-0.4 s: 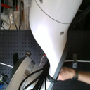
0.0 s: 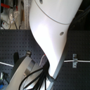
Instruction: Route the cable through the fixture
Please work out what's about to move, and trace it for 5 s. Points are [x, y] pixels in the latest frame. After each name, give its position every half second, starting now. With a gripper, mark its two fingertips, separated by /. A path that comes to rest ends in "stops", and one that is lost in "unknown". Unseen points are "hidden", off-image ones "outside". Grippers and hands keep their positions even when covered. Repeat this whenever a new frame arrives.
white cable: [44, 67] [45, 63] [45, 60] [45, 58] [44, 58] [45, 58] [45, 57] [45, 57] [45, 57] [45, 56] [45, 56]
robot's right gripper: [29, 74]/[29, 73] [29, 71]/[30, 71] [28, 67]/[29, 67] [27, 63]/[27, 64] [26, 62]/[27, 63] [27, 63]/[28, 63] [28, 62]/[28, 62] [27, 61]/[28, 61] [27, 59]/[28, 59] [27, 57]/[28, 58] [26, 56]/[27, 56]

